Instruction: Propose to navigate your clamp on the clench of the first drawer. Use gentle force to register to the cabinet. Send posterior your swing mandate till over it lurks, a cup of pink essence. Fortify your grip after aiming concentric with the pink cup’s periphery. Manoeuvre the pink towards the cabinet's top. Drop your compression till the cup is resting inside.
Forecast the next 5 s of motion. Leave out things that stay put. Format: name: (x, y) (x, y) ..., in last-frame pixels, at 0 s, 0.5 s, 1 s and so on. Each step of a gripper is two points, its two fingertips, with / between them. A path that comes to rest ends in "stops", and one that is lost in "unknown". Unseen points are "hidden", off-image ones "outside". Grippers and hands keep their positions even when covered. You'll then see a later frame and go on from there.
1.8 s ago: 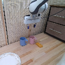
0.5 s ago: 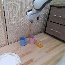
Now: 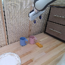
gripper: (40, 19)/(35, 22) (41, 17)/(37, 22) (41, 15)/(37, 21) (42, 14)/(39, 20) (47, 15)/(44, 21) (52, 15)/(49, 21) (57, 15)/(55, 21) (61, 15)/(58, 21) (62, 14)/(60, 20) (61, 15)/(59, 20) (61, 16)/(60, 17)

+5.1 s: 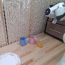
brown fabric drawer with metal handle: (58, 16) (57, 17) (55, 18) (55, 18) stops
gripper: (60, 16)/(60, 17) (58, 17)/(58, 18) (55, 18)/(55, 19) (54, 19)/(53, 20) (53, 17)/(51, 22) (49, 17)/(47, 23) (47, 21)/(44, 26) (46, 24)/(42, 29) (44, 27)/(40, 31) (42, 29)/(38, 32) (40, 30)/(35, 33)

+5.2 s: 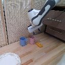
pink cup: (32, 40) (32, 40) (32, 40) (31, 40) (31, 40) (29, 35) (28, 30) (29, 22) (32, 14) (37, 7) (43, 5)
gripper: (39, 31)/(35, 34) (37, 34)/(33, 36) (36, 37)/(32, 40) (34, 38)/(31, 40) (33, 39)/(32, 39) (31, 36)/(31, 36) (30, 29)/(30, 29) (32, 22)/(31, 22) (35, 14)/(34, 15) (40, 6)/(40, 6) outside

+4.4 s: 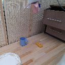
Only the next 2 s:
pink cup: (35, 7) (42, 5) (48, 3) (54, 1) (58, 2)
gripper: (39, 8)/(38, 8) outside outside outside (64, 1)/(63, 1)

